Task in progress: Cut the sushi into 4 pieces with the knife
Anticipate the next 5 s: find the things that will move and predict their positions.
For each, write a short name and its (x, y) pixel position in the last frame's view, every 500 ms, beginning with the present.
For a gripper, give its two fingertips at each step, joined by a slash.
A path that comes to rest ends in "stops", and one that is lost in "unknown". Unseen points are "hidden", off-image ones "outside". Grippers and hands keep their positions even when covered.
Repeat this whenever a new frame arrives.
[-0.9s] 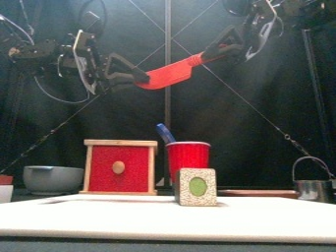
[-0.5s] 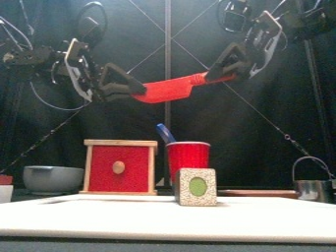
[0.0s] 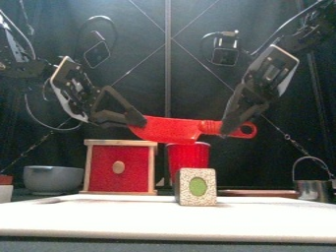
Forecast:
red plastic knife: (188, 129) (197, 142) (201, 152) (203, 156) (203, 156) (199, 175) (203, 182) (205, 163) (207, 143) (212, 158) (215, 182)
left gripper: (146, 123)/(143, 126) (152, 136)/(149, 139) (155, 147)/(152, 150) (158, 151)/(154, 154) (158, 152)/(155, 155) (153, 177)/(150, 179) (156, 182)/(153, 184) (156, 159)/(153, 162) (155, 136)/(152, 139) (159, 152)/(156, 155) (161, 181)/(157, 183)
right gripper: (224, 134)/(221, 135) (234, 146)/(232, 147) (238, 156)/(236, 157) (240, 160)/(237, 161) (239, 162)/(236, 164) (236, 177)/(233, 177) (243, 188)/(239, 187) (245, 170)/(241, 170) (248, 150)/(244, 152) (255, 165)/(251, 166) (259, 190)/(254, 190)

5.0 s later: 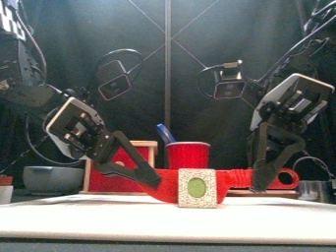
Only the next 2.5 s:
red plastic knife: (215, 183) (213, 183) (209, 149) (211, 142) (213, 157) (214, 184)
left gripper: (161, 182)/(158, 185) (165, 183)/(162, 185) (159, 148)/(156, 151) (155, 141)/(152, 144) (155, 155)/(152, 158) (155, 183)/(152, 186)
right gripper: (259, 191)/(254, 191) (252, 190)/(248, 190) (247, 151)/(244, 153) (256, 147)/(252, 150) (261, 163)/(257, 165) (263, 193)/(258, 193)

